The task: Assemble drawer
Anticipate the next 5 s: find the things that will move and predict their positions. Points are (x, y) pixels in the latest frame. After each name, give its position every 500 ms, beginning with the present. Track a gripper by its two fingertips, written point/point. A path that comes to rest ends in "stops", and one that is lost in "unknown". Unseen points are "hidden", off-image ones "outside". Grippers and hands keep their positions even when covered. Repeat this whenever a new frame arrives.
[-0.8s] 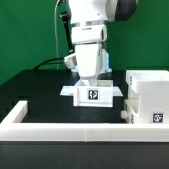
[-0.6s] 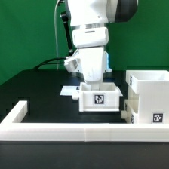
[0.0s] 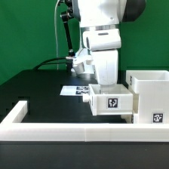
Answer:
small white drawer with knob: (110, 100) (119, 98) (125, 99) (125, 99) (125, 99) (124, 100) (114, 104) (119, 101) (128, 98) (130, 96) (132, 97)
large white drawer housing: (151, 97) (151, 97) (151, 97) (151, 97) (151, 97) (150, 97) (143, 94) (146, 94) (151, 97) stops
gripper: (104, 96)/(104, 96) (111, 95)/(111, 94) (120, 95)/(120, 94) (120, 96)/(118, 93) (114, 87)/(110, 80) (105, 89)/(101, 81) (91, 103)/(90, 94) (86, 104)/(86, 94) (87, 108)/(88, 98) (107, 104)/(107, 95) (107, 104)/(106, 97)

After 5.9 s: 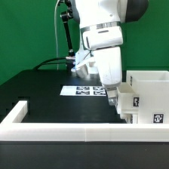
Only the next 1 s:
small white drawer with knob: (136, 98) (144, 98) (149, 98)
gripper: (113, 103)/(110, 97) (125, 105)/(121, 99) (127, 105)/(122, 99)

